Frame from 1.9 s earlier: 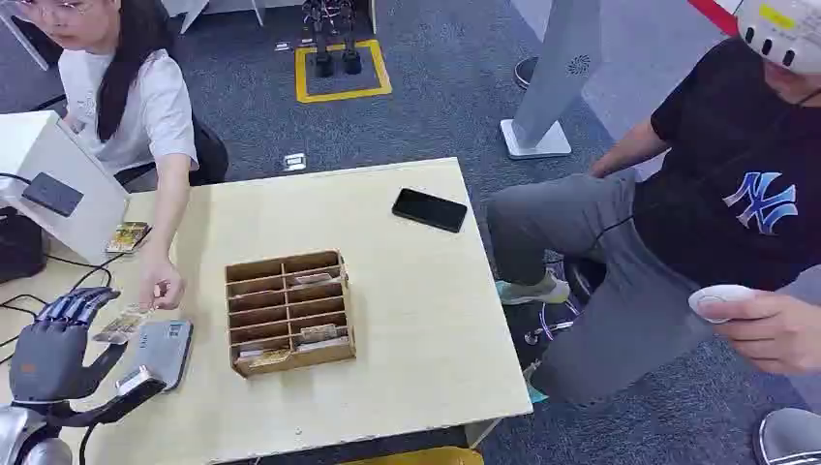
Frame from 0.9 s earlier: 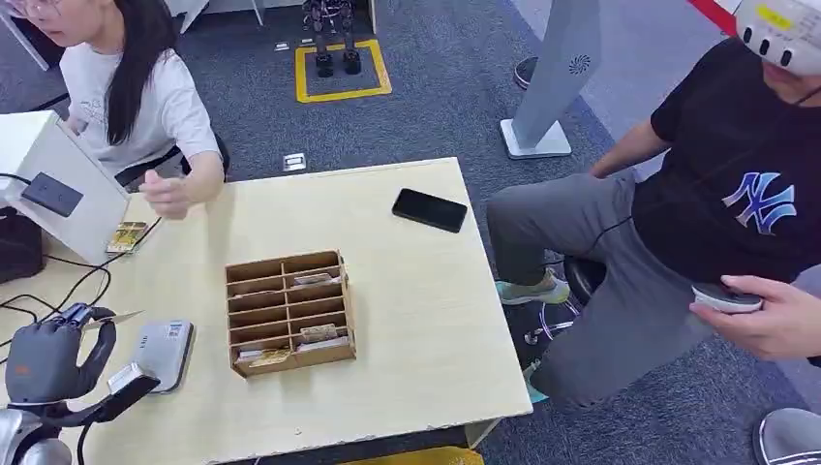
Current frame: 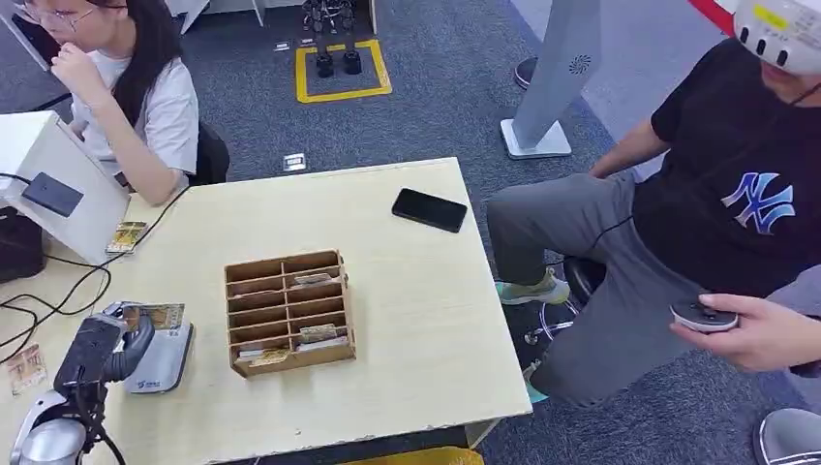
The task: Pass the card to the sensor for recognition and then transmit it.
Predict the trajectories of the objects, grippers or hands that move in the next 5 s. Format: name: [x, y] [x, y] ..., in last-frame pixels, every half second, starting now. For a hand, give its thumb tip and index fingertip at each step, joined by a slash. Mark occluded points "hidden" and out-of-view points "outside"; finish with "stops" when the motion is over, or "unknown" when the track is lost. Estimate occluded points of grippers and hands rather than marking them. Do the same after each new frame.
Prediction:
printed trading card: [154, 317] [156, 319] [148, 332] [140, 345] [138, 353] [150, 346] [160, 336] [162, 335] [164, 333] [142, 318] [85, 282]
gray card reader: [162, 356] [162, 356] [162, 356] [162, 356] [162, 356] [162, 356] [164, 356] [165, 355] [167, 355] [174, 353] [190, 350]
white VR controller: [709, 319] [736, 322] [725, 321] [714, 320] [697, 326] [682, 340] [690, 343] [710, 332] [730, 322] [735, 314] [719, 310]
robot hand: [146, 320]/[132, 307] [149, 322]/[132, 310] [139, 335]/[124, 321] [130, 347]/[115, 333] [129, 353]/[115, 339] [143, 346]/[130, 331] [153, 337]/[140, 322] [155, 336]/[141, 322] [157, 335]/[142, 321] [137, 322]/[121, 312] [84, 291]/[67, 291]
woman's right-side hand: [73, 46]/[58, 48] [28, 62]/[10, 67] [22, 79]/[6, 88] [16, 97]/[2, 108] [13, 108]/[0, 121] [18, 104]/[0, 110] [27, 95]/[3, 92] [32, 94]/[12, 86] [36, 93]/[20, 80] [40, 91]/[27, 74] [43, 86]/[30, 69]
woman's left-side hand: outside outside outside outside [20, 95]/[7, 108] [38, 90]/[21, 103] [62, 79]/[39, 92] stops
operator's right-side hand: [699, 298]/[671, 326] [729, 303]/[697, 329] [716, 302]/[686, 327] [704, 301]/[675, 326] [685, 307]/[661, 333] [668, 321]/[650, 351] [677, 323]/[658, 352] [701, 313]/[676, 335] [726, 302]/[693, 318] [728, 293]/[701, 309] [699, 286]/[695, 311]

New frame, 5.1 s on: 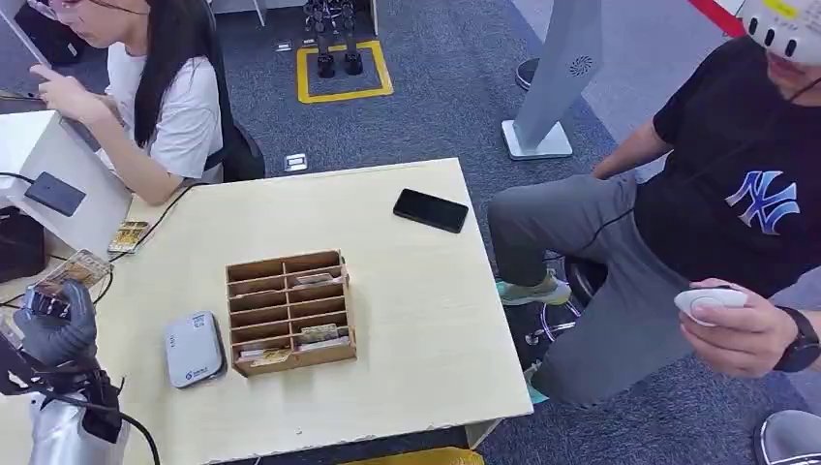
printed trading card: [73, 275] [57, 263] [68, 247] [69, 207] [52, 153] [35, 99] hidden hidden hidden hidden hidden
white VR controller: [716, 310] [702, 289] [694, 284] [710, 278] [739, 267] [767, 255] [800, 250] [785, 235] [738, 230] [718, 228] [711, 229]
dark smartphone: [13, 95] [37, 102] [47, 109] [55, 111] [67, 110] [80, 108] [69, 102] [49, 95] [34, 82] stops
robot hand: [73, 285]/[56, 286] [55, 272]/[35, 275] [64, 258]/[49, 251] [78, 254]/[52, 232] [83, 259]/[34, 223] [87, 263]/[16, 213] [97, 286]/[5, 237] [175, 411]/[133, 359] [215, 460]/[197, 411] [247, 463]/[241, 412] [267, 461]/[273, 405]
woman's right-side hand: [44, 85]/[31, 68] [64, 173]/[70, 178] [82, 219]/[83, 235] [82, 199]/[74, 214] [71, 155]/[62, 165] [60, 110]/[50, 117] [19, 89]/[11, 87] [6, 82]/[0, 78] [1, 92]/[0, 90] [0, 102]/[0, 103] [0, 104]/[0, 105]
woman's left-side hand: [60, 81]/[39, 98] [63, 81]/[41, 99] [64, 84]/[43, 104] [64, 87]/[47, 107] [63, 87]/[53, 107] [63, 88]/[59, 107] [43, 85]/[47, 102] [29, 75]/[34, 95] [33, 63]/[26, 81] [41, 59]/[27, 78] [41, 61]/[28, 79]
operator's right-side hand: [693, 285]/[694, 311] [681, 279]/[675, 304] [674, 279]/[664, 302] [689, 273]/[679, 296] [715, 260]/[707, 284] [740, 247]/[735, 272] [777, 240]/[774, 266] [756, 225]/[761, 249] [710, 224]/[721, 244] [690, 222]/[704, 241] [683, 223]/[697, 243]

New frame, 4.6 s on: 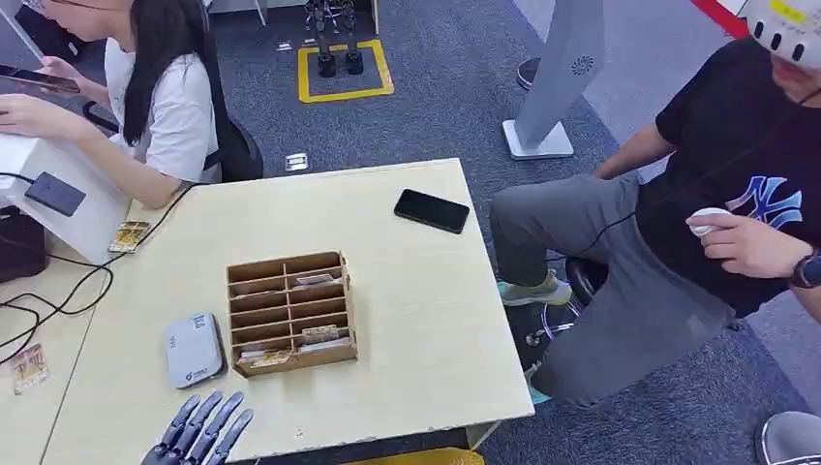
white VR controller: [716, 227] [710, 229] [704, 231] [703, 232] [697, 235] [692, 238] stops
robot hand: [254, 463]/[250, 411] [270, 460]/[278, 403] [287, 456]/[306, 396] [291, 421]/[306, 361] [290, 414]/[303, 355] [287, 412]/[299, 353] [285, 412]/[298, 352] [285, 412]/[298, 352] [282, 406]/[292, 345] [279, 397]/[286, 335] [281, 398]/[289, 336]
operator's right-side hand: [688, 221]/[702, 240] [682, 223]/[695, 243] [677, 226]/[689, 246] [678, 227]/[689, 248] [671, 232]/[685, 252] [667, 235]/[680, 254] stops

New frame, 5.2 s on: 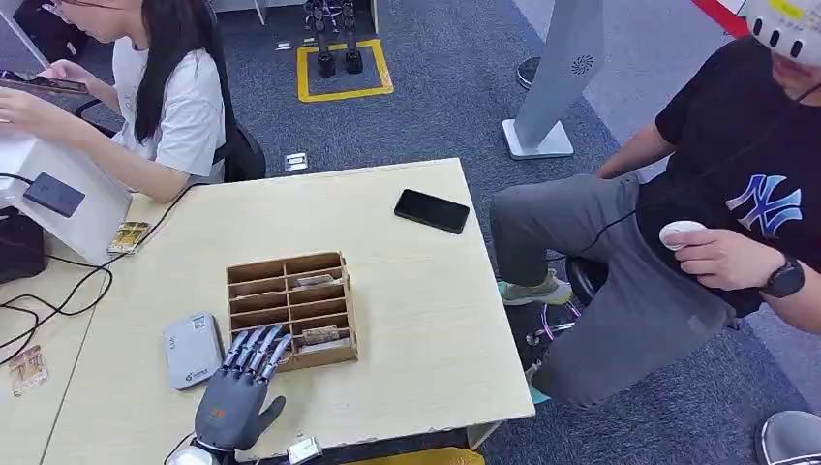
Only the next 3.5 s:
wooden card organizer: [290, 313] [290, 313] [288, 322] [286, 331] [282, 311] stops
gold trading card: [268, 358] [268, 358] hidden hidden [144, 260] [68, 174] [66, 165] [85, 170]
white VR controller: [688, 239] [688, 241] [752, 180] [817, 119] [788, 144] [733, 188] [707, 211] [709, 217]
dark smartphone: [41, 82] [40, 81] [37, 84] [35, 87] [33, 90] [29, 95] [31, 91] [31, 87]
robot hand: [282, 398]/[290, 337] [277, 381]/[281, 355] [276, 378]/[279, 360] [275, 375]/[277, 366] [146, 265]/[144, 248] [67, 178]/[59, 158] [68, 168]/[68, 151] [92, 175]/[90, 157]
woman's right-side hand: [0, 96]/[0, 98] [0, 99]/[0, 100] [0, 100]/[0, 102] [0, 101]/[0, 104] [21, 86]/[15, 91] [63, 104]/[60, 116] [87, 168]/[93, 181] [99, 170]/[92, 181]
operator's right-side hand: [666, 239]/[675, 256] [665, 241]/[676, 258] [740, 175]/[748, 202] [816, 108]/[819, 146] [777, 141]/[781, 174] [709, 192]/[718, 219] [684, 214]/[696, 240] [686, 220]/[699, 247]

